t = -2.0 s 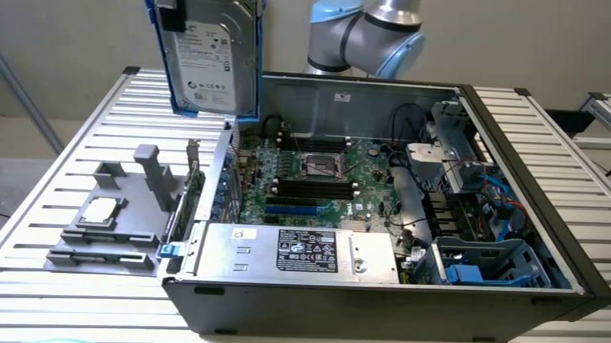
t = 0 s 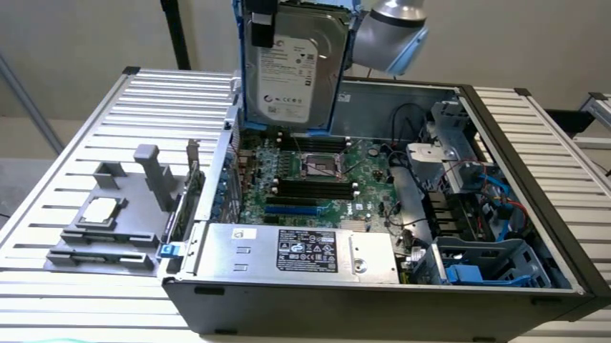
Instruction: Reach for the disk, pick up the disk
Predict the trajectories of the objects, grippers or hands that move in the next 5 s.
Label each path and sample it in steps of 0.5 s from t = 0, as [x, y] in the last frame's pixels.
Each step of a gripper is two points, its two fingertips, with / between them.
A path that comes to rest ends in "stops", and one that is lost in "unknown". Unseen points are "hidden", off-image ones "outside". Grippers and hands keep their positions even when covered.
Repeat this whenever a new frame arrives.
hard disk in blue caddy: [293, 65] [315, 70] [337, 74] [355, 80] [373, 85] [390, 91] [413, 98] [437, 106] [462, 115] [484, 122] [505, 131]
black two-finger gripper: [263, 45]/[264, 37] [285, 50]/[285, 42] [308, 54]/[307, 47] [327, 60]/[327, 53] [347, 67]/[345, 59] [366, 73]/[363, 66] [388, 81]/[385, 73] [414, 88]/[410, 80] [441, 95]/[436, 87] [468, 102]/[463, 94] [493, 112]/[486, 103]

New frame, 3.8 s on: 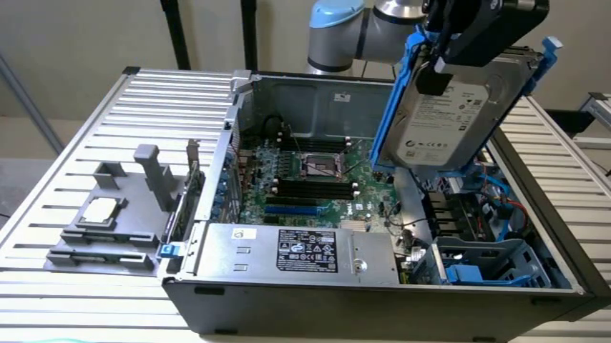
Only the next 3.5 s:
hard disk in blue caddy: [453, 111] [475, 119] [497, 127] [517, 136] [537, 148] [547, 162] [553, 171] [555, 176]
black two-finger gripper: [430, 92]/[426, 84] [457, 100]/[452, 91] [483, 108]/[477, 99] [507, 119]/[500, 109] [531, 131]/[523, 121] [544, 144]/[536, 135] [551, 155]/[544, 145] [555, 160]/[547, 150]

